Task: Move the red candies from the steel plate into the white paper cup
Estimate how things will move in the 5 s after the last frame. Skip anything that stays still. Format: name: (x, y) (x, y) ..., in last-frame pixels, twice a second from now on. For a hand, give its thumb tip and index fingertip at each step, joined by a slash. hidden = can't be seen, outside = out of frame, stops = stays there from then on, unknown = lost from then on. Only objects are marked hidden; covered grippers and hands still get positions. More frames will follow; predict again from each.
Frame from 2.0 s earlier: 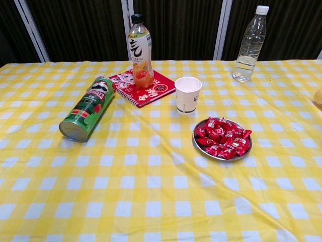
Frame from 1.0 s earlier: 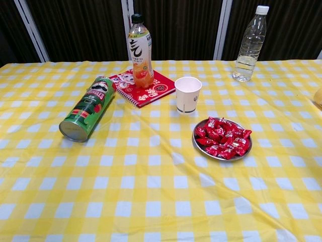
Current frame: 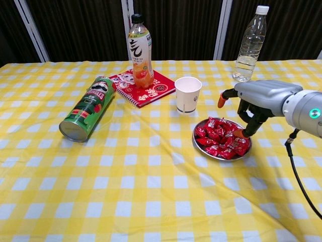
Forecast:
red wrapped candy: (201, 132) (201, 132) (200, 131) (187, 132) stops
red wrapped candy: (213, 135) (213, 135) (212, 135) (199, 129) (203, 128) (207, 129) stops
red wrapped candy: (206, 142) (206, 142) (205, 140) (200, 140) (204, 140) (209, 142) stops
red wrapped candy: (211, 124) (211, 124) (211, 126) (209, 128) (206, 112) (205, 80) (193, 61) (192, 70) (188, 75) hidden hidden
red wrapped candy: (215, 150) (215, 150) (209, 148) (210, 143) (204, 123) (203, 92) (191, 72) (189, 79) (185, 84) hidden hidden
red wrapped candy: (220, 131) (220, 131) (219, 131) (220, 138) (215, 120) (213, 88) (200, 68) (198, 76) (194, 80) (193, 80) (190, 88)
right robot hand: (234, 133)/(220, 107) (233, 145)/(215, 111) (227, 149)/(214, 123) (216, 144)/(216, 139) (210, 126)/(209, 117) (209, 94)/(208, 85) (196, 74)/(196, 66) (194, 81)/(195, 74) (191, 84)/(191, 78) (191, 81)/(187, 77) (187, 88)/(181, 80)

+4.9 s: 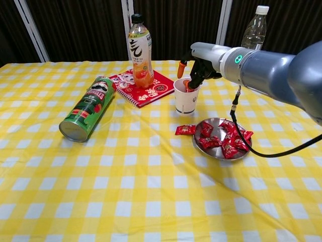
red wrapped candy: (229, 140) (229, 140) (229, 140) (228, 140) (227, 141) (219, 123) (209, 86) (198, 75) (185, 91) stops
red wrapped candy: (229, 151) (229, 151) (229, 151) (228, 151) (219, 152) stops
right robot hand: (184, 82)/(179, 78) (200, 110)/(190, 88) (233, 145)/(220, 112) (236, 154)/(226, 127) (226, 149)/(225, 137) (217, 131)/(217, 123) (207, 93)/(208, 85) (195, 80)/(197, 74) (190, 87)/(186, 79) (181, 89)/(175, 71) (195, 130)/(186, 109)

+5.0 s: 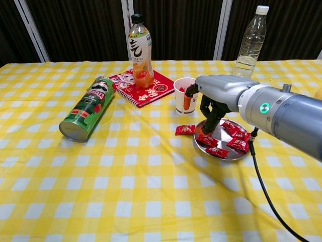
red wrapped candy: (186, 130) (186, 130) (185, 130) (185, 130) (187, 134) (180, 129) (185, 78) (189, 71) (187, 89) stops
right robot hand: (195, 130)/(186, 109) (194, 136)/(185, 115) (189, 140)/(182, 121) (182, 139)/(176, 122) (185, 138)/(184, 131) (176, 132)/(177, 127) (181, 81)/(181, 75) (186, 74)/(187, 69) (181, 89)/(179, 71) (190, 98)/(182, 76) (224, 133)/(213, 104)

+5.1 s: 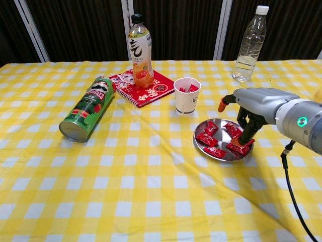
round steel plate: (224, 140) (224, 140) (224, 140) (224, 139) (225, 140) (227, 143) stops
red wrapped candy: (207, 140) (207, 140) (207, 139) (207, 138) (208, 139) (211, 144) (215, 147) stops
red wrapped candy: (215, 152) (215, 152) (214, 152) (214, 151) (216, 152) (223, 157) (229, 159) stops
red wrapped candy: (237, 148) (237, 148) (237, 147) (236, 146) (237, 146) (239, 144) (239, 142) (232, 131) (211, 101) (191, 81) (183, 87)
red wrapped candy: (232, 130) (232, 130) (232, 131) (232, 132) (236, 133) (241, 138) (242, 141) (239, 140) stops
red wrapped candy: (245, 140) (245, 140) (244, 139) (243, 139) (245, 140) (250, 144) (252, 146) stops
right robot hand: (232, 141)/(220, 111) (237, 155)/(225, 121) (237, 153)/(229, 126) (232, 152)/(226, 127) (234, 154)/(231, 132) (237, 150)/(235, 137) (237, 147)/(235, 140) (229, 136)/(228, 128) (209, 106)/(208, 98) (190, 85)/(189, 79) (183, 87)/(180, 74)

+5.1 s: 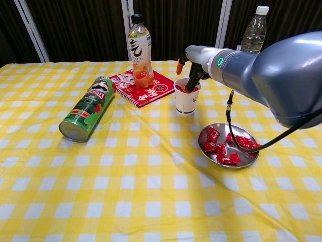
red wrapped candy: (237, 139) (237, 139) (237, 139) (237, 139) (237, 140) (237, 141) (232, 133) (219, 107) (203, 82) (191, 79) (180, 82)
red wrapped candy: (252, 146) (252, 146) (252, 146) (252, 146) (250, 145) (250, 144) (247, 137) (235, 110) (219, 85) (205, 82) (191, 86)
right robot hand: (183, 88)/(178, 74) (180, 83)/(175, 66) (223, 124)/(215, 106) (235, 146)/(230, 130) (245, 151)/(242, 136) (245, 148)/(244, 138) (240, 136)/(240, 131) (228, 109)/(227, 105) (211, 84)/(210, 79) (197, 80)/(196, 76) (183, 84)/(181, 80)

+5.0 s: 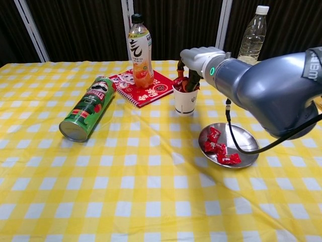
red wrapped candy: (229, 159) (229, 159) (229, 159) (229, 159) (229, 159) (229, 159) (230, 157) (230, 153) (226, 134) (216, 104) (205, 81)
right robot hand: (183, 84)/(181, 80) (184, 80)/(179, 72) (196, 95)/(190, 81) (212, 133)/(203, 112) (221, 150)/(213, 128) (228, 157)/(219, 135) (231, 160)/(223, 140) (232, 156)/(227, 144) (229, 136)/(226, 131) (220, 105)/(216, 102) (209, 82)/(206, 79)

